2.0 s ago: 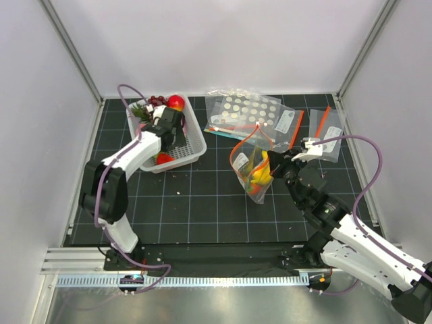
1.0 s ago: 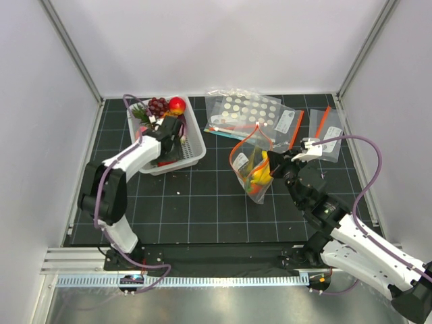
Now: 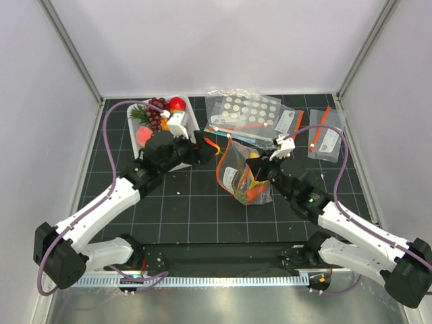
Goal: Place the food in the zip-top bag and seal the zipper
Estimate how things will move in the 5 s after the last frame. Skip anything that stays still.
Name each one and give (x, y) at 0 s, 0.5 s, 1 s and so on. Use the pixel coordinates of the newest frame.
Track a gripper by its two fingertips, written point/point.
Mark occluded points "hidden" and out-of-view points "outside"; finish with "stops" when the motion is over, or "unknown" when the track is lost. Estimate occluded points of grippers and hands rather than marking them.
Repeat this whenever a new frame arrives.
clear zip-top bag with orange zipper: (244, 173) (245, 173) (246, 172) (249, 171) (247, 170) (249, 171) (254, 174) (250, 175) stops
red-orange toy fruit slice: (211, 146) (229, 160) (240, 177) (250, 180) (247, 178) (250, 179) (257, 182) (252, 184) stops
robot's left gripper: (202, 147)/(217, 149) (227, 157)/(242, 164) (221, 156)/(242, 165) (208, 148)/(231, 154) (231, 164)/(231, 164) (224, 156)/(224, 156) (225, 160)/(235, 164) (176, 143)/(199, 140) (146, 152)/(166, 141) (140, 146)/(158, 134) (145, 144)/(158, 137)
robot's right gripper: (248, 160)/(248, 160) (246, 158)/(246, 158) (251, 155)/(251, 155) (260, 152)/(260, 152) (261, 152)/(261, 152) (270, 153)/(270, 153) (264, 153)/(264, 153) (260, 155)/(260, 155) stops

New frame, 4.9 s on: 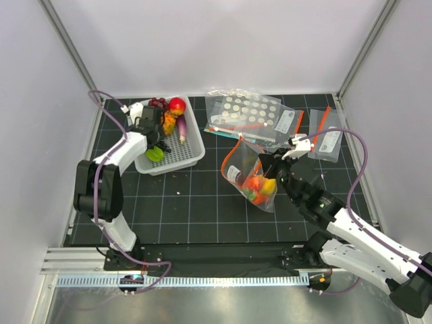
pink toy peach: hidden (175, 128) (223, 141) (237, 163) (249, 182) stops
green toy starfruit: (155, 152) (157, 154) (153, 152) (153, 152) (153, 152) (153, 152) hidden (156, 155) (158, 155) (177, 151) (197, 142)
black toy grape bunch: (162, 144) hidden (151, 138) (151, 138) (151, 138) (151, 138) (151, 138) hidden (161, 143) hidden (208, 151)
robot's left gripper: (144, 144)/(157, 136) (169, 140)/(183, 133) (218, 149)/(231, 150) (242, 158)/(255, 162) (232, 156)/(252, 162) (184, 143)/(209, 140) (158, 148)/(181, 140) (149, 151)/(169, 143) (153, 154)/(166, 148) (173, 146)/(185, 143) (201, 147)/(212, 148)

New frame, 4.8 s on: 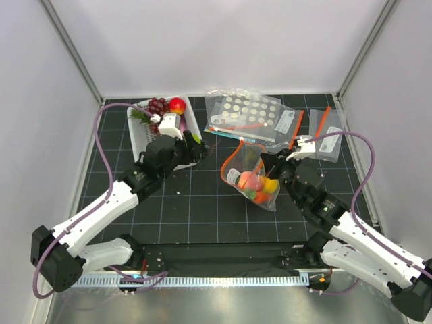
green toy starfruit: (194, 140) (203, 147) (187, 136) (183, 145) (180, 154) (179, 156) (179, 156) (180, 153) (199, 150) (231, 155) (243, 167)
black toy grape bunch: (205, 150) (217, 152) (203, 147) (196, 147) (188, 147) (187, 147) (187, 146) (186, 147) (186, 148) hidden (181, 147)
robot's left gripper: (191, 146)/(202, 146) (204, 146)/(214, 148) (184, 138)/(196, 139) (163, 141)/(175, 138) (172, 149)/(187, 146) (174, 151)/(189, 148) (169, 153)/(186, 148) (175, 154)/(185, 151) (187, 144)/(195, 142) (232, 155)/(239, 157) (239, 159)/(255, 166)

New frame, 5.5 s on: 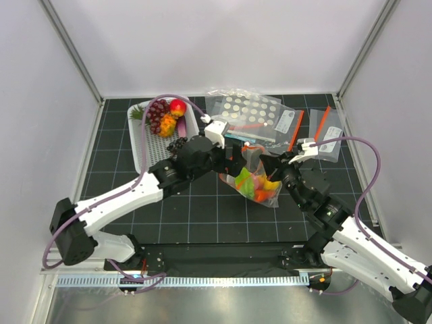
clear zip-top bag with orange zipper: (253, 176) (254, 176) (254, 176) (255, 176) (256, 176) (255, 177) (243, 176) (238, 177) (236, 185) (235, 195) (232, 215)
red-orange toy fruit slice: (257, 182) (259, 181) (259, 181) (259, 181) (260, 181) hidden hidden (236, 174) (237, 182) (240, 192) (236, 210)
pink toy peach: (250, 183) (252, 182) (252, 182) (253, 183) (254, 183) (257, 185) (245, 187) (241, 186) (237, 194) (235, 205) (231, 222)
green toy starfruit: (244, 183) (239, 182) (240, 182) (241, 184) (242, 185) (244, 191) (229, 192) (231, 197) (228, 207) (227, 220) (219, 236)
robot's left gripper: (224, 151)/(246, 160) (180, 139)/(203, 135) (178, 148)/(199, 142) (209, 155)/(226, 155) (228, 161)/(240, 163) (243, 164)/(243, 164) (232, 155)/(232, 155) (231, 156)/(231, 156) (234, 161)/(234, 161) (243, 185)/(243, 185) (239, 211)/(239, 211)
robot's right gripper: (262, 155)/(262, 155) (263, 155)/(263, 155) (263, 155)/(263, 155) (262, 155)/(262, 155) (261, 156)/(261, 156) (252, 159)/(252, 159) (222, 177)/(228, 172) (247, 166)/(254, 160) (246, 163)/(255, 158) (243, 174)/(256, 160) (240, 189)/(249, 171)

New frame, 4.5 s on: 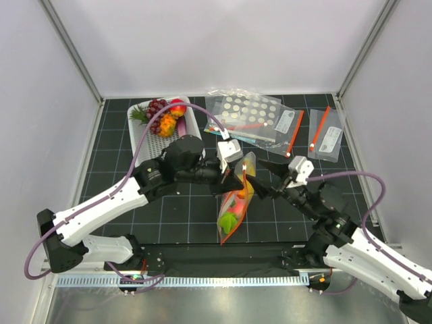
clear zip-top bag with orange zipper: (236, 197) (232, 216) (228, 222) (227, 220) (228, 225) (226, 218) (227, 217) (228, 217) (229, 218) (230, 218) (236, 217)
red-orange toy fruit slice: (240, 194) (236, 211) (232, 214) (229, 212) (231, 222) (235, 215) (235, 214) (235, 215) (234, 217) (235, 217) (238, 215)
pink toy peach: (236, 207) (230, 223) (225, 227) (221, 226) (217, 231) (220, 223) (220, 222) (220, 223) (219, 224) (220, 225) (222, 221)
green toy starfruit: (228, 222) (219, 237) (211, 239) (210, 239) (197, 231) (201, 224) (201, 224) (200, 224) (199, 225) (200, 225) (202, 221)
robot's left gripper: (244, 187)/(244, 187) (238, 210)/(238, 210) (229, 200)/(229, 200) (230, 203)/(230, 203) (230, 212)/(230, 212) (228, 199)/(228, 200) (222, 187)/(229, 207) (239, 197)/(242, 207) (236, 196)/(238, 200) (240, 199)/(240, 199) (239, 198)/(239, 199)
robot's right gripper: (244, 175)/(256, 160) (240, 190)/(248, 172) (244, 198)/(251, 178) (235, 206)/(241, 179) (231, 213)/(231, 192) (235, 203)/(235, 202) (230, 200)/(230, 200) (231, 203)/(231, 203) (231, 205)/(231, 205) (231, 208)/(231, 204) (233, 203)/(233, 203)

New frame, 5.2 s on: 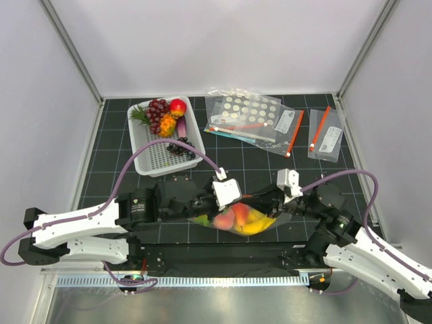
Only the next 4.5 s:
clear zip-top bag with orange zipper: (241, 215) (264, 196) (280, 190) (289, 179) (246, 211) (244, 192) (255, 207) (252, 199) (239, 182) (221, 168)
red-orange toy fruit slice: (240, 214) (262, 197) (277, 193) hidden (238, 215) (250, 192) (254, 203) (250, 195) (239, 184) (222, 171)
pink toy peach: (223, 219) (252, 202) (271, 196) (275, 177) (229, 209) hidden (238, 202) (235, 198) (225, 189) (211, 177)
green toy starfruit: (203, 217) (236, 202) (255, 194) (259, 173) hidden hidden hidden hidden (202, 185) (195, 182)
robot's left gripper: (240, 198)/(240, 198) (241, 194)/(241, 194) (241, 192)/(241, 193) (233, 182)/(243, 202) (238, 184)/(243, 194) (231, 175)/(242, 194) (237, 183)/(238, 183) (235, 186)/(235, 186) (227, 169)/(227, 169) (195, 148)/(196, 148)
robot's right gripper: (240, 198)/(240, 198) (284, 167)/(284, 167) (309, 160)/(309, 160) (277, 162)/(277, 162) (251, 178)/(251, 178) (251, 179)/(251, 179) (255, 180)/(255, 180) (268, 171)/(274, 166) (266, 167)/(281, 159) (263, 166)/(282, 158)

